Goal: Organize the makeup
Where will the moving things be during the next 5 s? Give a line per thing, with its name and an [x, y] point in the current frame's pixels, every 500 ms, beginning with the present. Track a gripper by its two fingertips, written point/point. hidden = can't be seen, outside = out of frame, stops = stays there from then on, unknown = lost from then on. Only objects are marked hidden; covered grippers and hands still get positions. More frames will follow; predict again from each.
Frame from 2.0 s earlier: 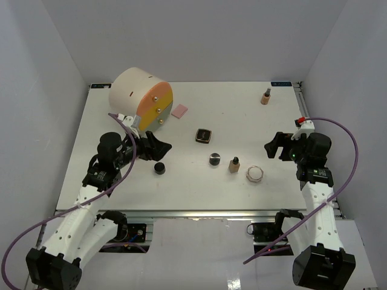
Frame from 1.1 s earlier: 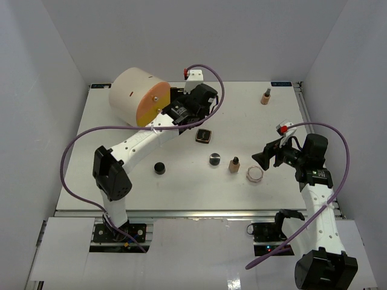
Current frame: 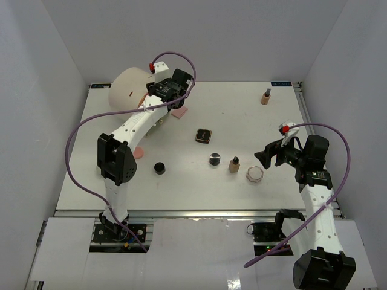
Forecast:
orange drawer: [150, 97] [150, 97] [150, 97] [150, 97] [150, 97] [150, 97] [150, 97] [152, 97] [159, 99] [162, 100] [163, 100]
robot's left gripper: [151, 102]/[162, 98] [152, 102]/[159, 100] [154, 103]/[158, 101] [167, 110]/[169, 109] [152, 103]/[166, 99] [151, 98]/[161, 95] [153, 97]/[157, 96] [155, 98]/[159, 97] [170, 104]/[174, 103] [178, 107]/[178, 107] [178, 104]/[198, 103]

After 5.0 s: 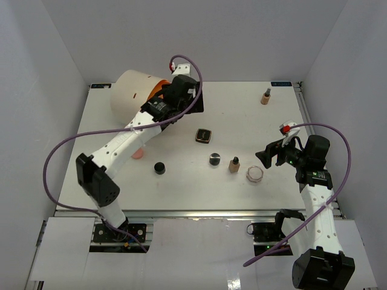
small black jar: [160, 168] [160, 168] [160, 168] [160, 168] [160, 168] [171, 161] hidden hidden hidden hidden hidden
robot's left gripper: [177, 104]/[198, 103] [173, 119]/[187, 122] [156, 171]/[174, 168] [152, 169]/[169, 166] [155, 170]/[165, 168] [166, 158]/[177, 157] [169, 90]/[181, 89] [160, 84]/[171, 83] [157, 85]/[168, 84] [154, 87]/[170, 86] [142, 97]/[163, 96]
robot's right gripper: [256, 153]/[271, 143] [250, 162]/[262, 148] [250, 163]/[261, 148] [250, 163]/[261, 149] [250, 163]/[261, 149] [251, 162]/[262, 148] [251, 162]/[262, 148] [251, 162]/[262, 148] [251, 162]/[262, 148] [251, 163]/[262, 149] [238, 155]/[246, 137]

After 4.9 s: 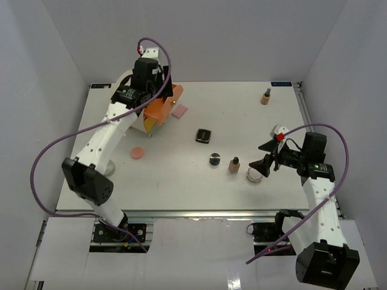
small jar with shiny lid: [215, 159] [215, 159] [215, 159] [216, 158] [210, 154] [169, 114] [150, 96] [152, 102] [153, 106] [152, 106] hidden
robot's left gripper: [150, 89]/[169, 88] [124, 128]/[145, 127] [125, 147]/[145, 144] [125, 147]/[145, 145] [124, 147]/[144, 145] [122, 147]/[142, 144] [120, 147]/[140, 143] [120, 146]/[140, 143] [121, 146]/[141, 143] [156, 133]/[163, 135] [188, 111]/[190, 111]
robot's right gripper: [248, 163]/[257, 147] [207, 155]/[216, 139] [209, 162]/[222, 148] [211, 161]/[220, 154] [207, 158]/[212, 151] [168, 101]/[171, 90] [149, 101]/[154, 91] [154, 103]/[159, 93] [152, 105]/[161, 87] [186, 104]/[188, 94] [226, 139]/[227, 137]

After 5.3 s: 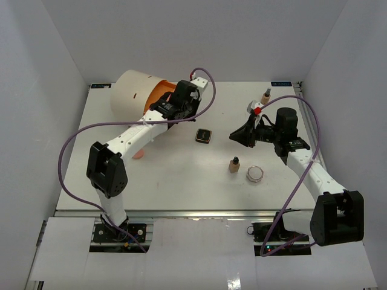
orange drawer: [163, 101] [158, 100] hidden hidden [153, 95] stops
yellow drawer: hidden hidden hidden [155, 108] [155, 108] [155, 108] [155, 108] [156, 108] [159, 110] [165, 112] [166, 112]
robot's left gripper: [191, 112]/[193, 113] [169, 104]/[185, 111] [157, 96]/[175, 103] [156, 105]/[176, 109] [128, 136]/[149, 136] [119, 141]/[141, 139] [118, 142]/[140, 139] [119, 142]/[141, 139] [120, 141]/[142, 139] [122, 141]/[143, 140] [131, 141]/[152, 142]
robot's right gripper: [229, 136]/[230, 135] [230, 136]/[231, 134] [234, 134]/[235, 132] [232, 136]/[234, 132] [181, 111]/[186, 104] [160, 109]/[166, 104] [160, 108]/[165, 104] [157, 108]/[161, 106] [161, 110]/[164, 108] [175, 117]/[177, 116] [176, 122]/[183, 115]

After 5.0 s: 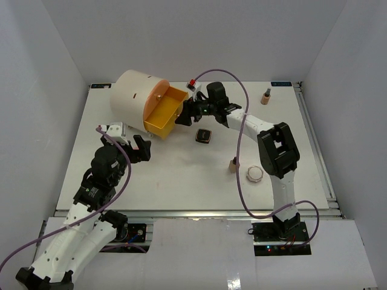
robot's left gripper: [130, 141]/[150, 141] [162, 144]/[178, 148] [165, 154]/[181, 157] [193, 164]/[207, 173] [222, 158]/[233, 170] [231, 158]/[239, 168] [234, 161]/[238, 167] [199, 118]/[206, 122] [172, 100]/[180, 103] [163, 103]/[170, 107] [159, 99]/[173, 108]
robot's right gripper: [175, 121]/[182, 115] [201, 129]/[206, 112] [218, 153]/[224, 136] [242, 135]/[250, 120] [253, 146]/[259, 133] stops

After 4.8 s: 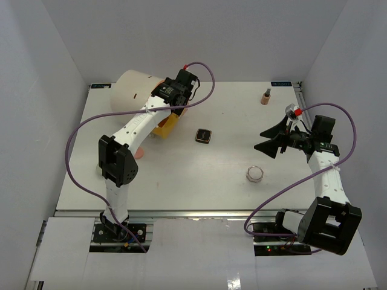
robot's left gripper: [159, 100]/[172, 108] [167, 94]/[182, 102] [162, 107]/[177, 112] [156, 141]/[171, 147] [156, 140]/[171, 145] [156, 140]/[171, 144] [155, 140]/[170, 144] [150, 140]/[165, 145] [145, 144]/[160, 148] [139, 146]/[155, 150] [144, 144]/[159, 149]
robot's right gripper: [254, 145]/[260, 134] [255, 144]/[261, 133] [256, 133]/[271, 129] [260, 108]/[277, 106] [257, 99]/[272, 98] [259, 101]/[270, 100] [261, 100]/[268, 99] [224, 96]/[228, 89] [181, 101]/[180, 92] [174, 109]/[167, 94] [175, 104]/[170, 86]

